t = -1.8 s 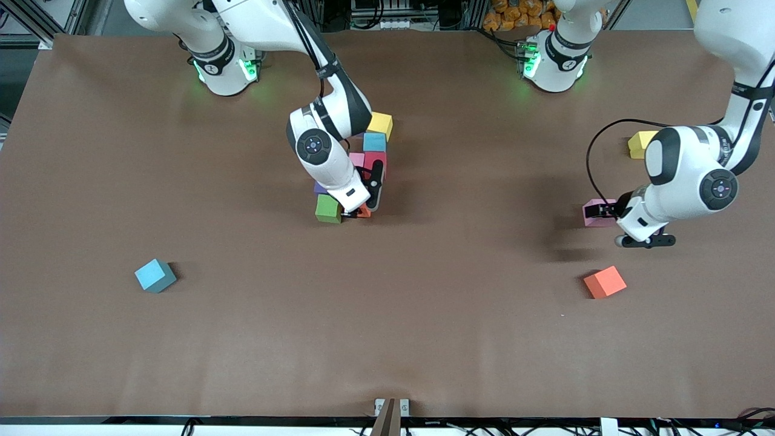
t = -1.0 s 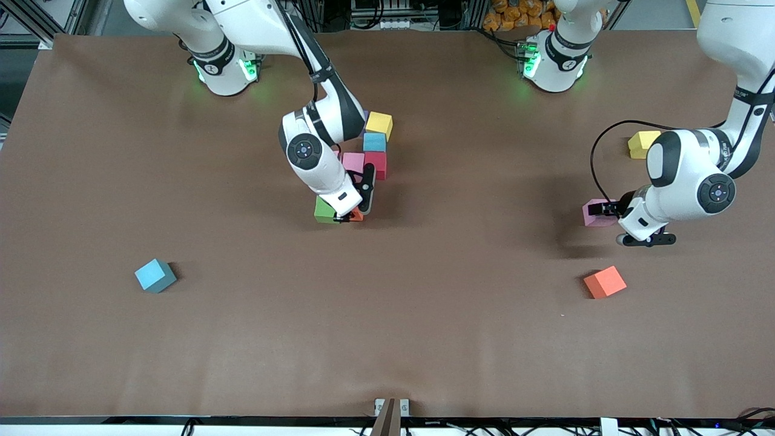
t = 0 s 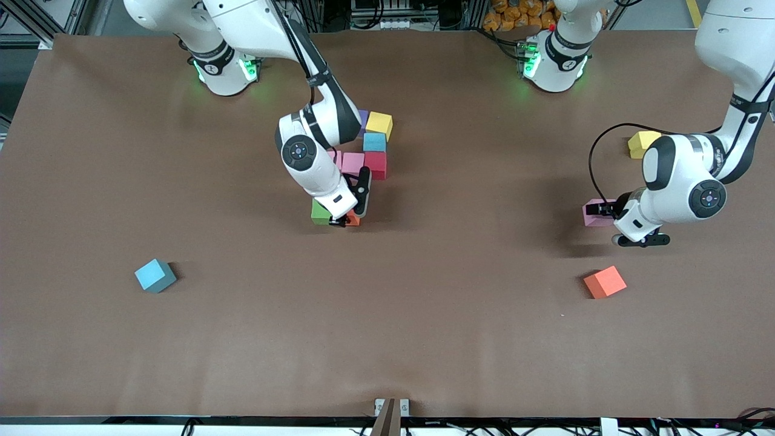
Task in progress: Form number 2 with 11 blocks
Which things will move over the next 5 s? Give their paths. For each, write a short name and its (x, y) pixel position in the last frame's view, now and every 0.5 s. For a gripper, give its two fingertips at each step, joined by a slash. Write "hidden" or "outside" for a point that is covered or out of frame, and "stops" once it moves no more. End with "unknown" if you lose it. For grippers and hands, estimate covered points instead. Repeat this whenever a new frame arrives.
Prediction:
pink block: (597, 213) (597, 214) (594, 220) (565, 227) (512, 226) (456, 223) (399, 220) (385, 219) (379, 218) stops
robot's left gripper: (590, 212)/(619, 210) (591, 212)/(614, 211) (593, 217)/(613, 217) (564, 222)/(586, 226) (490, 203)/(511, 215) (428, 197)/(443, 213) (392, 204)/(404, 222) (383, 207)/(390, 225) (378, 205)/(382, 223) stops
robot's right gripper: (347, 221)/(350, 201) (345, 225)/(350, 196) (342, 222)/(347, 192) (320, 221)/(326, 188) (209, 244)/(229, 212) (131, 221)/(170, 206) (70, 211)/(112, 204) (63, 198)/(108, 193) stops

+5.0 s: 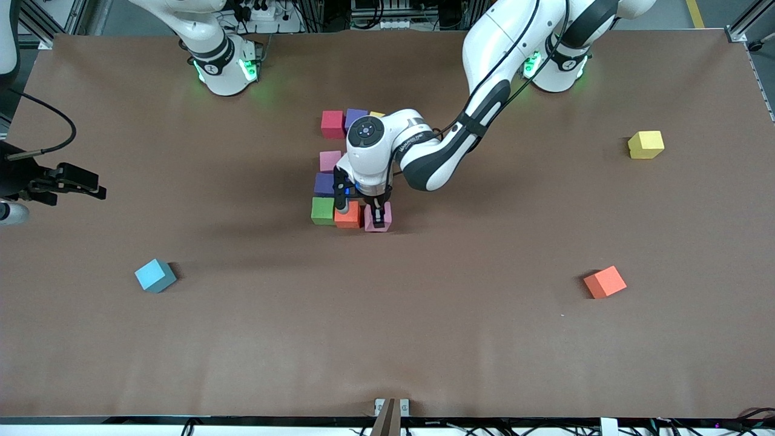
robot's left gripper: (377, 206)/(379, 224) (373, 201)/(375, 219) (374, 200)/(375, 219) (374, 195)/(376, 222) (370, 192)/(372, 220) (386, 183)/(394, 213) (475, 202)/(504, 234) (569, 199)/(616, 226) (639, 191)/(693, 211) (646, 173)/(699, 177) (630, 154)/(679, 148)

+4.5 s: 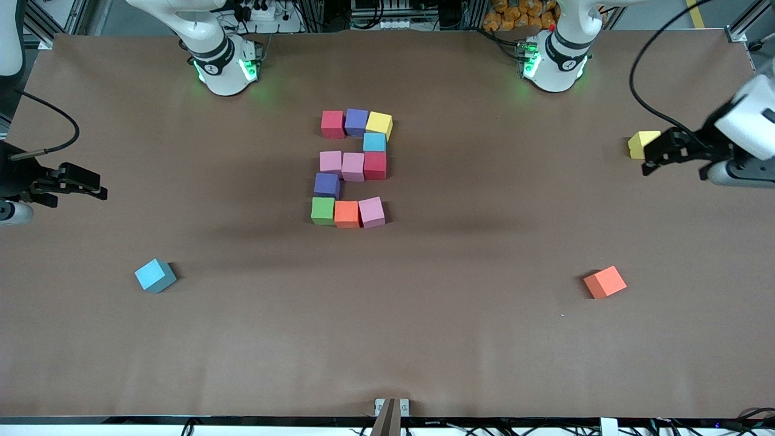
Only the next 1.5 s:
robot's left gripper: (646, 173)/(699, 177) (630, 154)/(679, 148) (646, 143)/(700, 139) (643, 135)/(697, 133)

